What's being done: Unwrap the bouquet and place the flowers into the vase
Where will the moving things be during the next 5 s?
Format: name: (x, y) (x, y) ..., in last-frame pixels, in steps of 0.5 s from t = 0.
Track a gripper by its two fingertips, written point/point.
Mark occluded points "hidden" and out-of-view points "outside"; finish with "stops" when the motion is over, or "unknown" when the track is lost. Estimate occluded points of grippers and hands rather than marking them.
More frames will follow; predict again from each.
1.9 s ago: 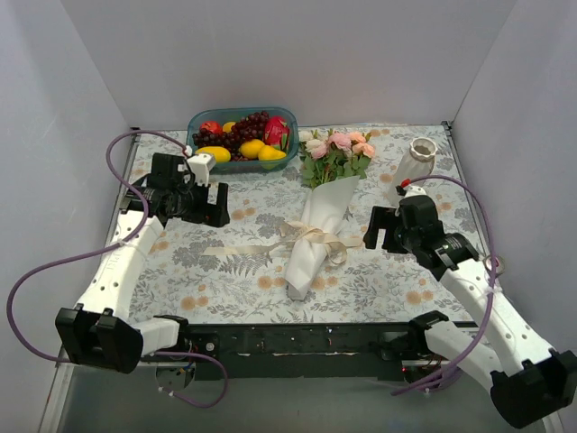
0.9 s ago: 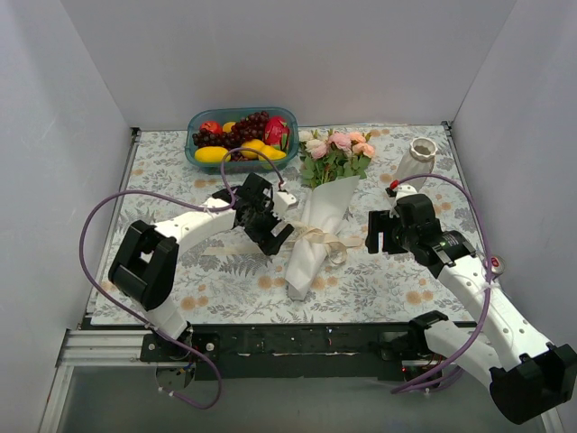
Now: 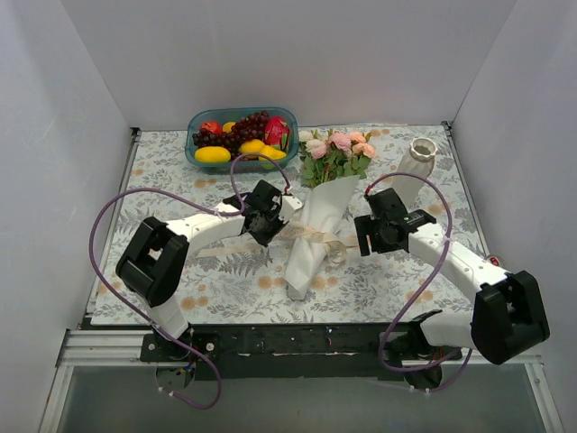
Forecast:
cream ribbon: (299, 240) (293, 239) (291, 239) (289, 238) (291, 238) (292, 233) (291, 233) (287, 239) stops
robot's left gripper: (270, 240)/(270, 241) (263, 235)/(264, 236) (264, 232)/(264, 233) (263, 232)/(263, 233) (261, 231)/(262, 232) (240, 204)/(241, 204) (185, 190)/(186, 191) (155, 178)/(189, 188) (252, 208)/(275, 227) (265, 225)/(284, 245) (267, 240)/(283, 260)
robot's right gripper: (364, 251)/(390, 246) (347, 248)/(370, 237) (337, 245)/(358, 232) (327, 241)/(339, 233) (338, 241)/(338, 241) (379, 232)/(379, 232) (434, 229)/(434, 229) (424, 215)/(459, 223) (390, 193)/(426, 195) (396, 199)/(433, 199) (390, 208)/(424, 206)

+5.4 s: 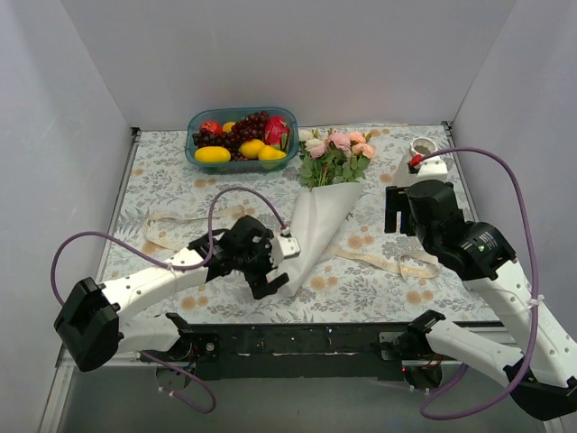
white wrapping paper: (313, 230) (319, 231) (321, 231) (323, 230) (328, 229) (330, 225) (337, 231) (351, 249) (357, 257) stops
robot's left gripper: (266, 261)/(276, 291) (267, 245)/(281, 275) (265, 254)/(278, 284) (276, 252)/(290, 280) (281, 247)/(291, 266) (296, 234)/(297, 235) (287, 221)/(296, 232) (271, 226)/(285, 241) (241, 208)/(263, 223) (235, 213)/(257, 230) (229, 212)/(252, 228)
robot's right gripper: (390, 212)/(424, 210) (391, 210)/(425, 208) (392, 211)/(425, 209) (392, 210)/(423, 209) (396, 213)/(424, 212) (403, 218)/(416, 217) (390, 219)/(413, 217) (381, 215)/(411, 211) (352, 253)/(380, 250) (352, 260)/(377, 268) (352, 259)/(369, 268)

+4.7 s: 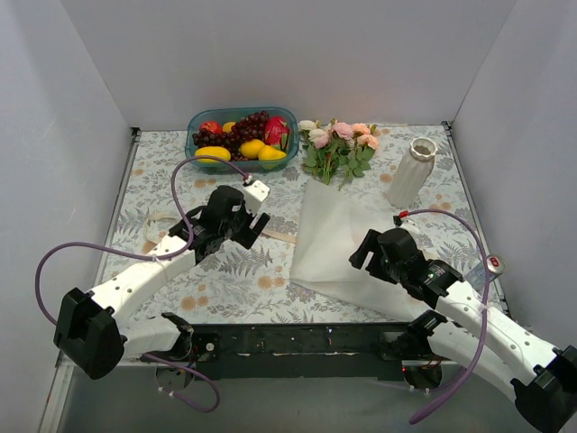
white wrapping paper: (357, 257) (357, 257) (355, 257) (341, 250) (327, 242) (321, 244) (313, 244) stops
robot's left gripper: (232, 214)/(254, 231) (226, 211)/(249, 227) (221, 211)/(246, 227) (168, 192)/(203, 195) (161, 195)/(195, 196) (162, 196)/(196, 197) (203, 212)/(230, 220) (240, 223)/(262, 230) (242, 230)/(263, 236) (249, 233)/(260, 235) (254, 229)/(255, 230)
robot's right gripper: (351, 258)/(374, 267) (356, 259)/(364, 263) (348, 242)/(348, 242) (282, 237)/(282, 237) (230, 257)/(235, 253) (235, 257)/(255, 240) (300, 226)/(323, 215) (325, 232)/(347, 222) (329, 234)/(351, 225) stops

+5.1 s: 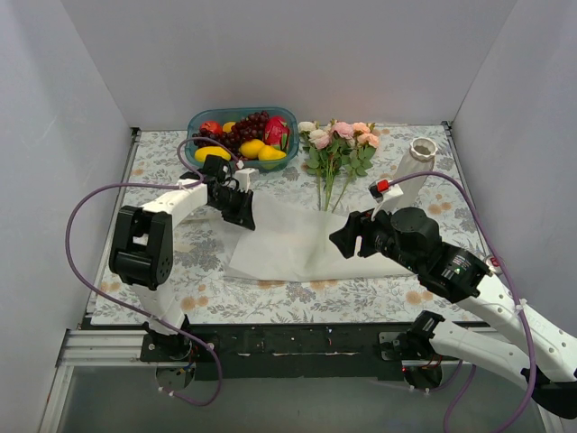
white wrapping paper: (312, 242) (312, 243) (312, 243) (312, 244) (312, 244) (312, 244) (312, 243) (315, 243) (319, 248) (325, 261) (325, 274)
robot's left gripper: (254, 228)/(255, 228) (259, 222)/(261, 225) (249, 233)/(259, 245) (246, 223)/(262, 230) (244, 225)/(261, 230) (251, 230)/(265, 234) (261, 234)/(264, 235) (271, 229)/(272, 230) (266, 253)/(266, 261) (258, 288)/(254, 303) (253, 257)/(247, 298)
robot's right gripper: (330, 235)/(350, 227) (335, 231)/(356, 223) (335, 230)/(356, 222) (340, 232)/(361, 225) (338, 236)/(359, 228) (338, 236)/(359, 228) (338, 239)/(358, 231) (337, 239)/(357, 232) (338, 229)/(359, 220) (328, 231)/(349, 223) (326, 255)/(347, 248)

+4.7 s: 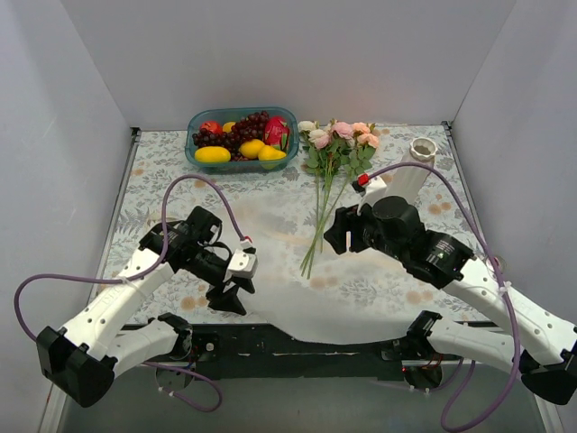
white wrapping paper: (326, 267) (323, 279) stops
robot's left gripper: (254, 293)/(247, 312) (253, 223)/(257, 265) (222, 211)/(247, 217) (205, 224)/(232, 228) (197, 222)/(225, 226) (196, 223)/(224, 229) (196, 224)/(224, 231) stops
robot's right gripper: (324, 234)/(344, 226) (334, 247)/(358, 244) (314, 207)/(333, 205) (310, 200)/(323, 197) (316, 189)/(326, 188) (315, 193)/(328, 191) (319, 193)/(328, 192) (319, 193)/(328, 192) (323, 194)/(328, 193) (323, 196)/(338, 195) (326, 196)/(333, 195)

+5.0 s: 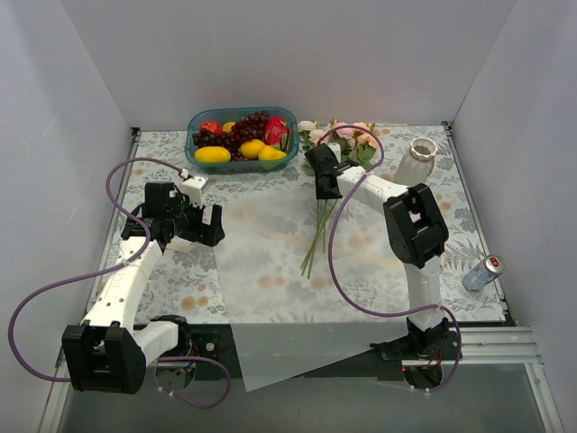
pink rose stem: (332, 162) (331, 158) (332, 123) (328, 145) (333, 209) (331, 214) (332, 214) (329, 196) (383, 87) (434, 36) (461, 34)
robot's left gripper: (196, 225)/(224, 234) (197, 226)/(224, 235) (198, 225)/(225, 235) (199, 225)/(226, 234) (199, 220)/(226, 229) (199, 219)/(226, 229) (199, 221)/(226, 231) (198, 219)/(226, 229) (198, 217)/(225, 227) (203, 208)/(229, 217) (204, 206)/(230, 215)
robot's right gripper: (326, 196)/(333, 195) (328, 195)/(329, 195) (332, 147)/(332, 147) (341, 176)/(341, 176) (350, 239)/(356, 239) (340, 243)/(355, 239) (344, 243)/(352, 240) (341, 229)/(341, 229) (367, 89)/(367, 89) (414, 70)/(414, 70) (444, 61)/(444, 61)

